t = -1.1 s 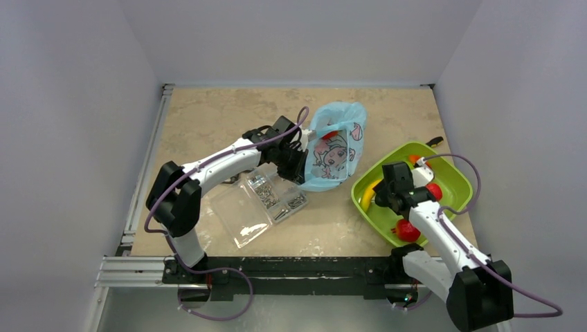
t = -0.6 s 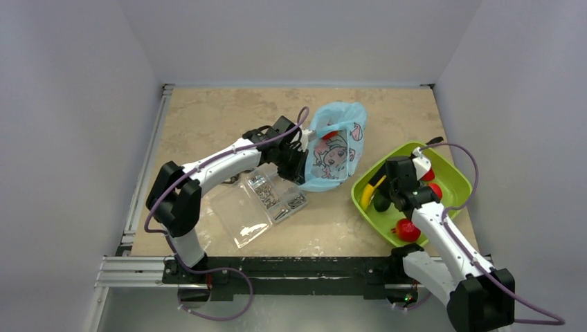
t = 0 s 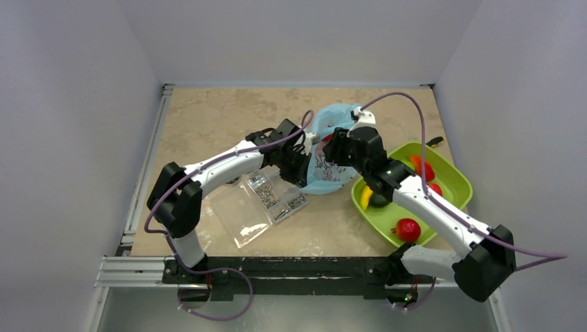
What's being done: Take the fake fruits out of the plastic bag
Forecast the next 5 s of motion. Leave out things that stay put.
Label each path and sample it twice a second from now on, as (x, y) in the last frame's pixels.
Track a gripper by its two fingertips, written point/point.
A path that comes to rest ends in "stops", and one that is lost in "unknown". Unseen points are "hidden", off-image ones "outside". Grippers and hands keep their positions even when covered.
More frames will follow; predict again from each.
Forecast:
light blue printed plastic bag: (333, 149) (334, 150) (334, 148) (332, 146) (333, 146) (337, 148) (336, 149) (332, 143) (335, 131) stops
small red fake fruit: (329, 139) hidden hidden hidden hidden hidden (332, 157) (342, 160) hidden (396, 200) (398, 205)
robot's left gripper: (307, 188)/(307, 188) (306, 190)/(306, 190) (307, 190)/(307, 190) (309, 191)/(309, 191) (309, 192)/(309, 192) (306, 190)/(306, 190) (302, 186)/(302, 186) (290, 164)/(290, 164) (276, 137)/(289, 142) (263, 132)/(288, 138) (210, 149)/(236, 158)
robot's right gripper: (325, 148)/(335, 149) (323, 146)/(325, 147) (327, 132)/(333, 135) (316, 122)/(333, 133) (326, 125)/(336, 131) (329, 134)/(341, 137) (319, 155)/(331, 156) (351, 150)/(365, 152) (379, 187)/(391, 196) (393, 192)/(401, 205) (395, 179)/(408, 203)

